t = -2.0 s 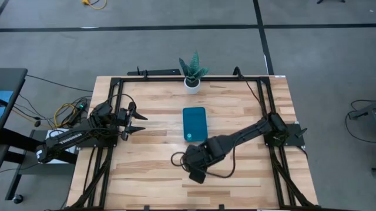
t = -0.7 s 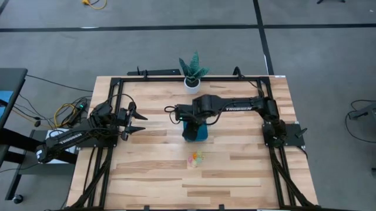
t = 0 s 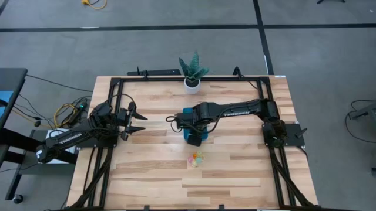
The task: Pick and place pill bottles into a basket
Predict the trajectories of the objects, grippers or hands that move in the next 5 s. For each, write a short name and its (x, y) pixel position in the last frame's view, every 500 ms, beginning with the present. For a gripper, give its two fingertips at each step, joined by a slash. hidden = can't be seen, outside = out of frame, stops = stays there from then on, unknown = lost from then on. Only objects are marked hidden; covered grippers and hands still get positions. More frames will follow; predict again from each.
robot's right gripper: (195, 131)/(196, 127) (193, 131)/(193, 127) (191, 125)/(192, 121) (186, 121)/(188, 117) (187, 120)/(188, 116) (187, 120)/(188, 116) (186, 120)/(188, 116) (187, 123)/(188, 120) (189, 126)/(190, 123) (189, 128)/(190, 125) (189, 130)/(190, 126)

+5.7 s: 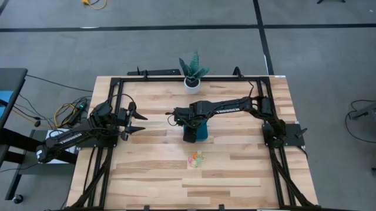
robot's right gripper: (189, 132)/(190, 128) (189, 131)/(189, 127) (188, 132)/(189, 126) (189, 129)/(191, 123) (202, 138)/(203, 132) (206, 156)/(208, 150) (210, 160)/(212, 154) (207, 161)/(208, 154) (205, 158)/(205, 152) stops

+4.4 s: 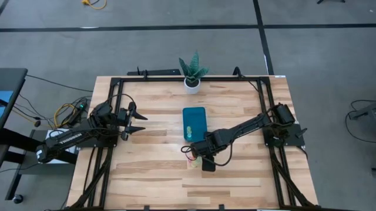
robot's right gripper: (205, 159)/(205, 153) (204, 160)/(205, 152) (203, 160)/(203, 152) (203, 159)/(203, 154) (206, 160)/(206, 156) (207, 153)/(207, 149) (205, 136)/(205, 132) (202, 135)/(203, 131) stops

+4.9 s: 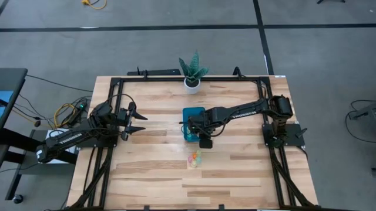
robot's right gripper: (201, 136)/(201, 132) (201, 136)/(201, 132) (201, 136)/(201, 132) (201, 136)/(201, 132) (201, 136)/(201, 132) (201, 137)/(201, 131) (200, 138)/(200, 130) (196, 137)/(196, 130) (195, 135)/(194, 128) (196, 154)/(196, 147) (203, 156)/(202, 150)

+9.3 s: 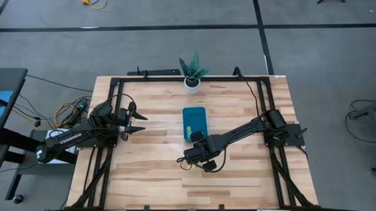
robot's right gripper: (200, 154)/(198, 150) (201, 153)/(199, 149) (204, 148)/(202, 144) (198, 131)/(197, 126) (195, 119)/(194, 115) (194, 117)/(193, 113) (191, 116)/(189, 112) (190, 118)/(188, 114) (190, 121)/(189, 117) (189, 122)/(188, 118) (189, 124)/(187, 120)

